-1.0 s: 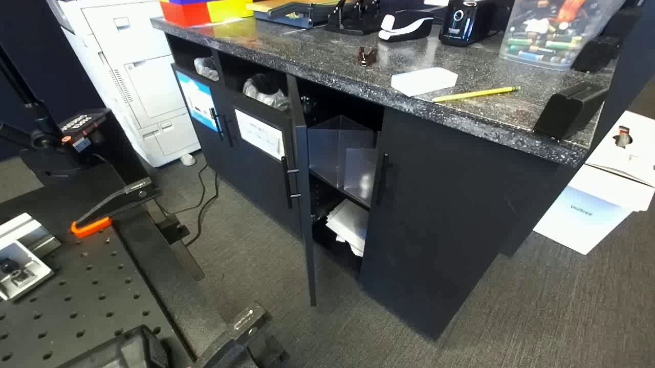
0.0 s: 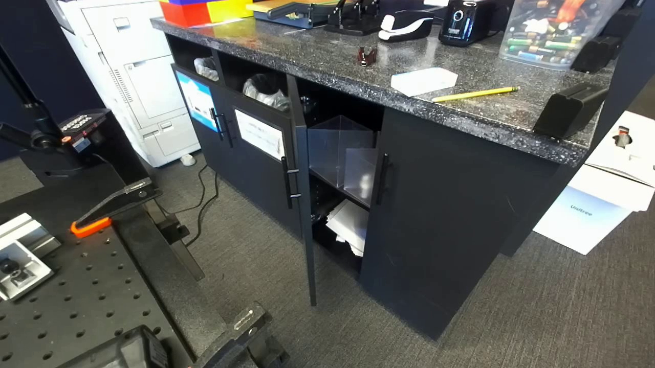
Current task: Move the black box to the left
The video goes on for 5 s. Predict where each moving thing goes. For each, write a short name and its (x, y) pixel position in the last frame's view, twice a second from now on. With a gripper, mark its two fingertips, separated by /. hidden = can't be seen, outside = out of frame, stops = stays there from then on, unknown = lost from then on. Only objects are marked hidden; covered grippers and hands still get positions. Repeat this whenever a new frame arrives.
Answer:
black box: (571, 109) (571, 109) (571, 109) (571, 109) (571, 109) (571, 109) (571, 107) (571, 91) hidden (329, 5) (325, 29)
gripper: outside outside outside/(578, 44) outside/(595, 66) (616, 91)/(542, 65) (597, 114)/(533, 87) (588, 129)/(546, 112) (576, 83)/(543, 75) outside outside (331, 32)/(312, 27)

